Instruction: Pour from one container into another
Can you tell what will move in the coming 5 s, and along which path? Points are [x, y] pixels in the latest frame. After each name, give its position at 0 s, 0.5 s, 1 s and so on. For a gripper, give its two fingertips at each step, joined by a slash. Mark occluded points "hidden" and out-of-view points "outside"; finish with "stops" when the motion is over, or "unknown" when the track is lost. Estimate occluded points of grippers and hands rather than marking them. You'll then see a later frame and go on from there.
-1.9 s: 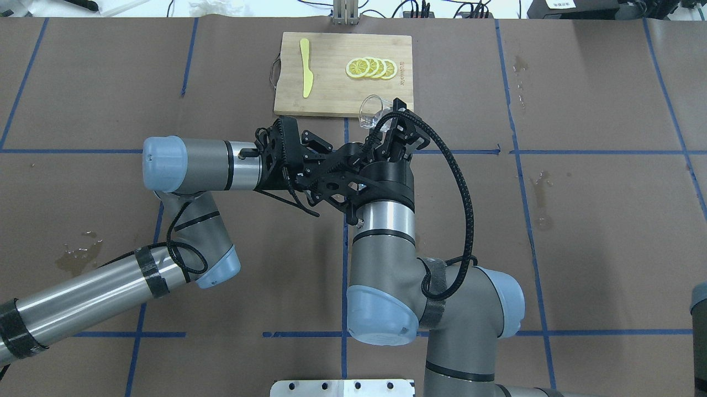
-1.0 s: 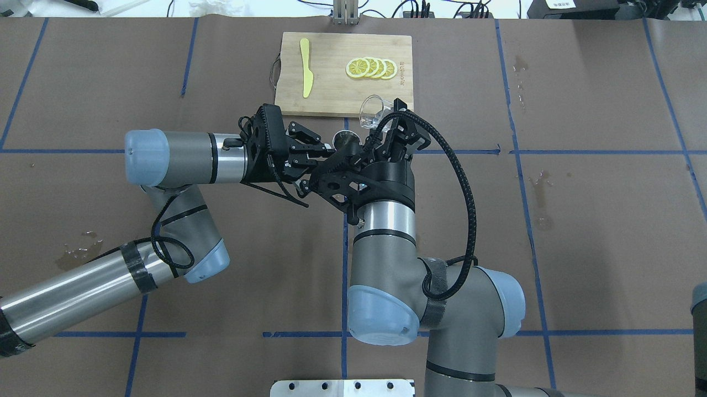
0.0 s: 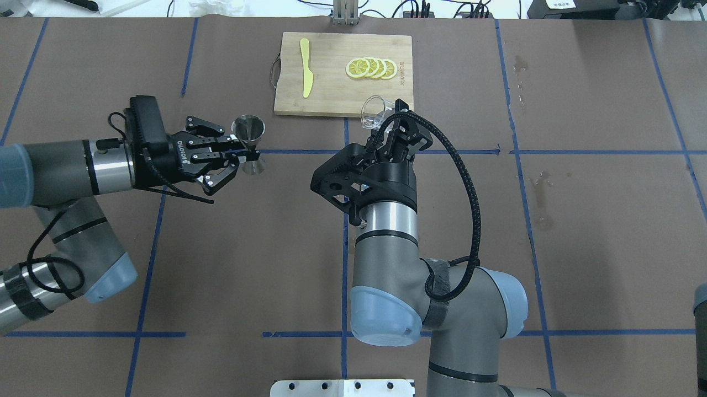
steel jigger: [250, 142] [180, 133] [124, 133] [82, 147] [85, 183] [84, 200] [74, 201] [79, 207] [95, 216] [106, 221] [112, 225]
robot's left gripper: [259, 145]/[262, 154] [182, 135]/[187, 143] [98, 118]/[107, 123] [91, 144]/[101, 147] [90, 182]/[100, 184] [88, 198]/[98, 200] [71, 197]/[81, 197] [83, 207]/[93, 208] [100, 214]/[109, 215] [109, 220]/[118, 221] [116, 223]/[125, 225]

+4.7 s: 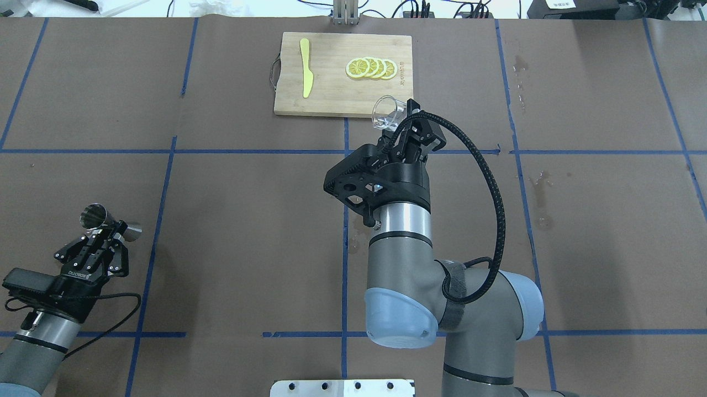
steel jigger: [109, 223] [113, 226] [117, 229] [121, 232] stops
robot's left gripper: [113, 222]/[122, 224] [118, 226]/[127, 228] [123, 229]/[131, 231] [125, 232]/[134, 234] stops

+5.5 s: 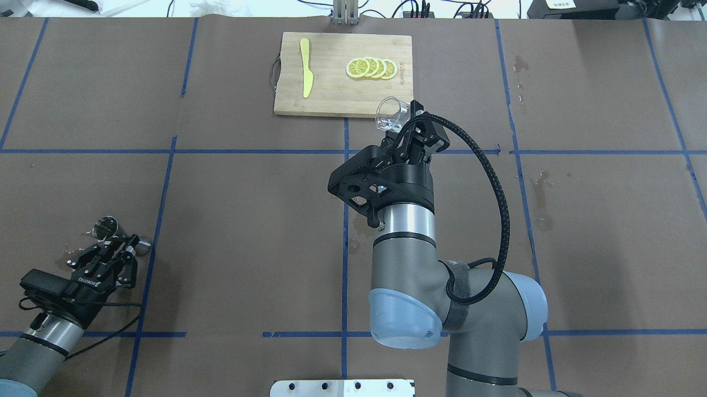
robot's left gripper: [126, 235]/[136, 238] [124, 235]/[137, 238] [123, 234]/[137, 238] [122, 234]/[139, 239] [107, 233]/[143, 243] [102, 228]/[143, 238] [87, 219]/[128, 229] [66, 208]/[109, 221] [50, 198]/[90, 224] [35, 158]/[71, 194] [10, 116]/[48, 153]

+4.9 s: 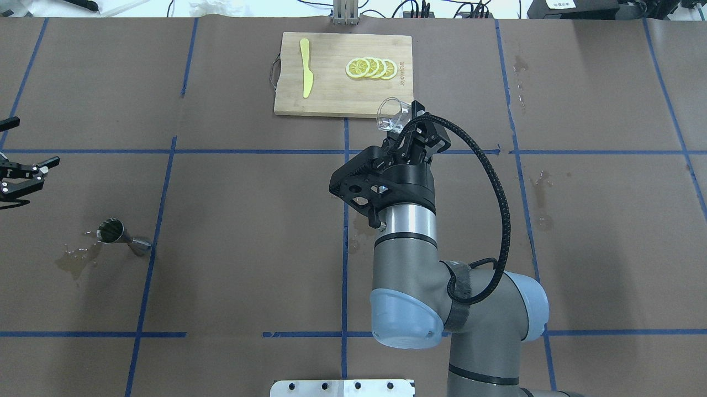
small clear glass cup: [394, 115] [395, 115] [395, 115] [395, 115] [395, 116] [397, 117] [399, 118] [438, 135] [478, 152] [514, 167] [539, 183]
robot's left gripper: [22, 128]/[59, 165] outside/[11, 129] outside outside outside outside outside stops
robot's right gripper: [395, 118]/[417, 102] [395, 118]/[417, 102] [395, 118]/[417, 102] [396, 118]/[417, 102] [396, 118]/[417, 102] [396, 119]/[417, 102] [404, 124]/[427, 109] [431, 136]/[456, 124] [480, 154]/[507, 147] [513, 169]/[539, 165] [523, 177]/[548, 177]

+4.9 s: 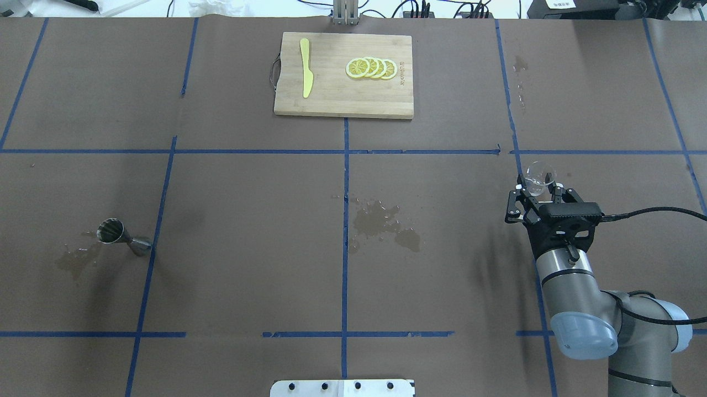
small clear glass cup: [538, 180] [541, 190] [543, 197] [545, 207] stops
robot's right gripper: [522, 174]/[547, 174] [527, 182]/[550, 184] [527, 192]/[550, 193] [528, 199]/[550, 201] [530, 202]/[551, 205] [530, 203]/[552, 205] [521, 205]/[562, 209] [525, 201]/[566, 205] [525, 190]/[568, 194] [527, 177]/[573, 178] [565, 137]/[613, 133]

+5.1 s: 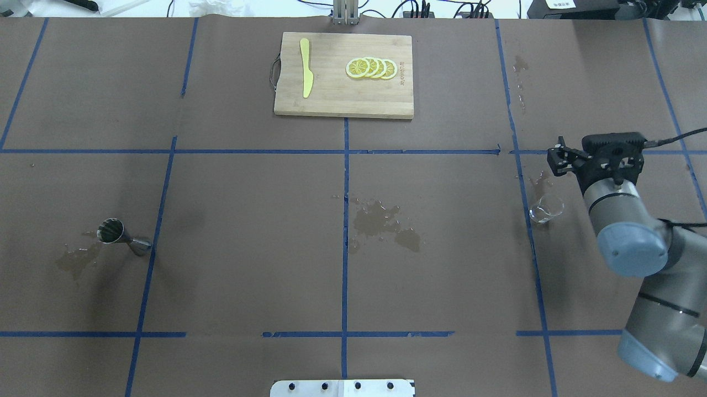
robot's right gripper: [581, 129]/[630, 123] [670, 116]/outside outside outside outside outside outside outside outside outside outside

